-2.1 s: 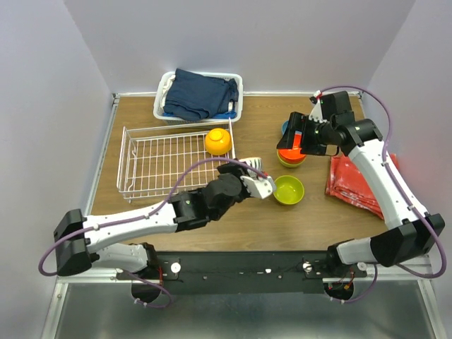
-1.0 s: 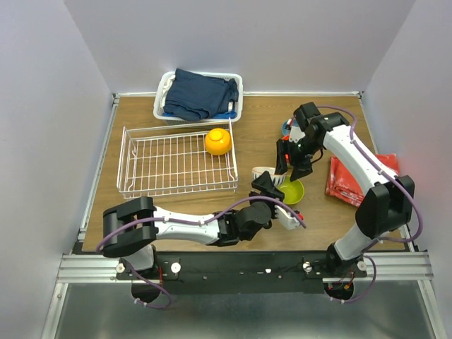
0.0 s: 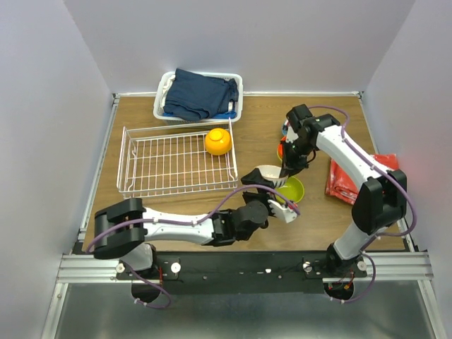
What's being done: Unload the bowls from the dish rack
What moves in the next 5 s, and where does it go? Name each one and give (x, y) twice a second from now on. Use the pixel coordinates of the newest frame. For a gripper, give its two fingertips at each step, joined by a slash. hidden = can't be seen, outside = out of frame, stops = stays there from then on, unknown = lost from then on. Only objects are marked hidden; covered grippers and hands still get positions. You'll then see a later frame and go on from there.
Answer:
white striped bowl: (271, 177) (301, 167) (316, 178) (310, 184) (299, 187) (304, 184) stops
lime green bowl: (288, 190) (288, 190) (288, 190) (281, 192) (267, 196) stops
robot's left gripper: (258, 170)/(265, 190) (233, 165)/(253, 184) (208, 153)/(231, 159) (203, 155)/(225, 159) (199, 156)/(221, 156) (194, 155)/(213, 149) (190, 148)/(211, 146) (198, 138)/(216, 153) (206, 134)/(217, 153) (212, 134)/(221, 154) (214, 138)/(223, 158)
robot's right gripper: (282, 178)/(282, 178) (317, 170)/(317, 170) (336, 190)/(336, 190) (321, 195)/(321, 195) (313, 194)/(313, 194) (313, 188)/(318, 192) (310, 173)/(330, 185) (312, 164)/(334, 174) (316, 153)/(339, 162) (317, 152)/(340, 161) (313, 154)/(335, 162)

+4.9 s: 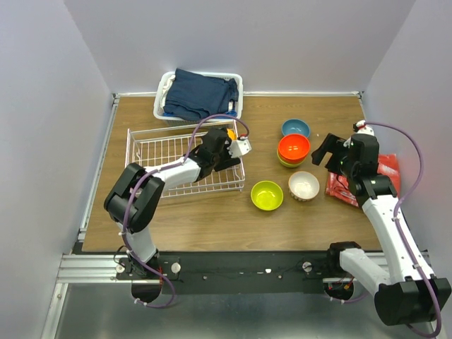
robot's left gripper: (214, 138)/(223, 157) (215, 136)/(224, 155) (217, 137)/(224, 147) (202, 131)/(220, 140) (206, 146)/(220, 136) (212, 149)/(221, 134) (214, 149)/(224, 133) (212, 149)/(224, 133) (212, 150)/(224, 134) (216, 149)/(226, 133) (217, 148)/(225, 133)
robot's right gripper: (315, 153)/(337, 162) (310, 155)/(332, 163) (308, 155)/(330, 163) (309, 156)/(330, 164) (306, 157)/(327, 165) (306, 157)/(327, 164) (306, 160)/(327, 167) stops

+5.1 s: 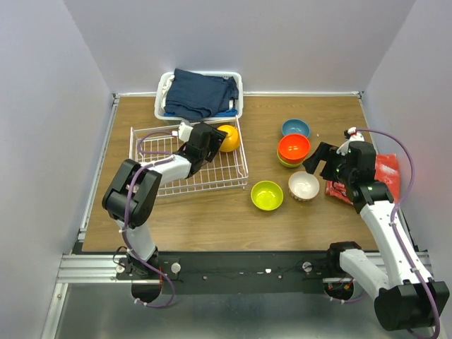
yellow-orange bowl: (227, 138) (224, 143) (222, 146) (222, 147) (223, 143) (224, 141) (224, 141) (222, 140) (222, 139) (222, 137) (218, 138)
robot's left gripper: (217, 148)/(225, 133) (212, 143)/(215, 138) (199, 152)/(212, 141) (196, 133)/(217, 140) (201, 134)/(220, 145) (199, 132)/(214, 149) (212, 137)/(219, 158) (221, 137)/(223, 158) (223, 133)/(227, 153) (223, 135)/(227, 150) (219, 136)/(225, 150)

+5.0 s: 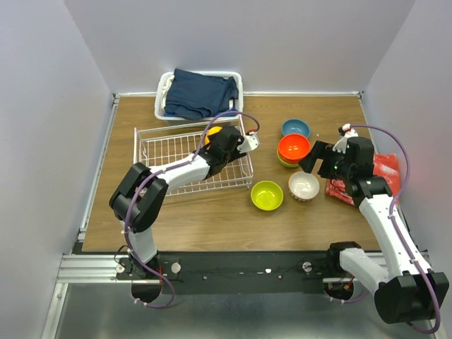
yellow-orange bowl: (218, 138) hidden (208, 126) (222, 133) (236, 139) (250, 146) (261, 163) (270, 187) (267, 193) stops
robot's left gripper: (218, 136)/(225, 150) (209, 131)/(221, 142) (197, 123)/(213, 125) (216, 133)/(225, 129) (231, 143)/(238, 140) (233, 148)/(241, 144) (197, 141)/(218, 143) (173, 140)/(198, 144) (158, 143)/(185, 145) (136, 155)/(165, 155) (89, 185)/(119, 180)
robot's right gripper: (300, 162)/(321, 166) (296, 162)/(316, 166) (285, 161)/(301, 164) (269, 154)/(281, 160) (250, 146)/(259, 152) (252, 152)/(252, 152) (275, 162)/(275, 162) (283, 192)/(283, 192) (278, 194)/(283, 195) (279, 179)/(300, 182) (328, 149)/(352, 160)

